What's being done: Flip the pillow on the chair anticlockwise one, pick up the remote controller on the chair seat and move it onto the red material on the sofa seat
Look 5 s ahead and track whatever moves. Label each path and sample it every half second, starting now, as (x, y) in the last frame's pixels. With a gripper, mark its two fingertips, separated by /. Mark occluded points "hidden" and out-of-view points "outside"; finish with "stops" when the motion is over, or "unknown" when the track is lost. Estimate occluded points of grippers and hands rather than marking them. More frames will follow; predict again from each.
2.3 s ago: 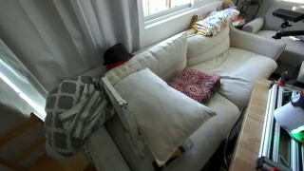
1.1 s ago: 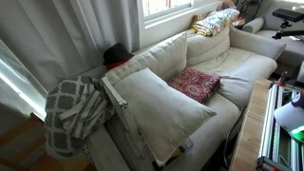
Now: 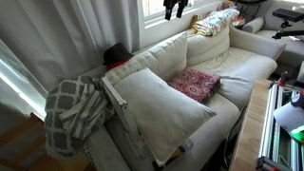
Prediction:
beige square pillow: (159, 112) (159, 112) (159, 112) (159, 112) (159, 112) (159, 112) (159, 112) (158, 112) (155, 113) (153, 111) (153, 110)
gripper: (178, 18)/(168, 20) (173, 27)/(165, 27) (166, 58)/(163, 58) (171, 73)/(169, 69) (171, 74)/(168, 71) (171, 82)/(166, 78) (166, 84)/(161, 79) (160, 85)/(157, 83) (153, 82)/(152, 81) (147, 77)/(145, 76) (149, 77)/(148, 76)

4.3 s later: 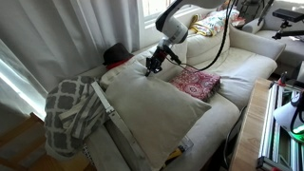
beige square pillow: (153, 112) (153, 111) (152, 110) (150, 108) (148, 107) (147, 105) (145, 103) (142, 102) (139, 100) (135, 102) (132, 104)
gripper: (149, 78)/(147, 77) (149, 77)/(148, 76) (146, 75)/(145, 74) (137, 70)/(136, 69) (128, 68)/(126, 67) (127, 64)/(125, 63) (126, 64)/(124, 63) (124, 66)/(121, 65) (119, 63)/(116, 62) (117, 67)/(115, 66) (108, 73)/(101, 71)

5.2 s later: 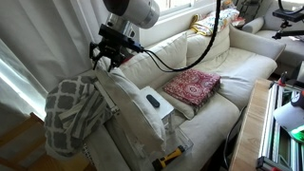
beige square pillow: (132, 105) (131, 101) (131, 100) stops
gripper: (107, 73)/(95, 70) (108, 67)/(86, 59) (119, 55)/(98, 49) (143, 61)/(127, 60) (143, 62)/(127, 61) (155, 77)/(141, 79) (154, 84)/(143, 88) (155, 87)/(144, 91) (164, 89)/(153, 95) (160, 92)/(150, 99) (159, 94)/(149, 100)

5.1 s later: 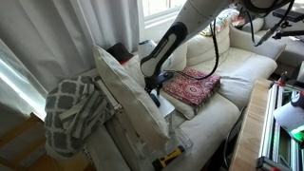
black remote controller: (155, 100) (157, 100) (157, 100) (157, 99) (160, 97) (171, 87) (173, 85) (179, 82) (187, 82) (185, 85) (184, 87)
gripper: (158, 94)/(150, 100) (157, 95)/(152, 98) (160, 93)/(150, 98) (161, 96)/(154, 100) (162, 95)/(157, 98) (175, 85)/(169, 87) (176, 84)/(171, 86) (181, 82)/(176, 84) (189, 80)/(185, 83) (187, 83)/(184, 86) (186, 83)/(181, 87)

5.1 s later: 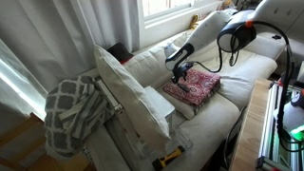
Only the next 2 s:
gripper: (185, 81)/(179, 86) (183, 73)/(174, 78) (185, 68)/(177, 72) (193, 63)/(185, 67) (197, 62)/(188, 66)

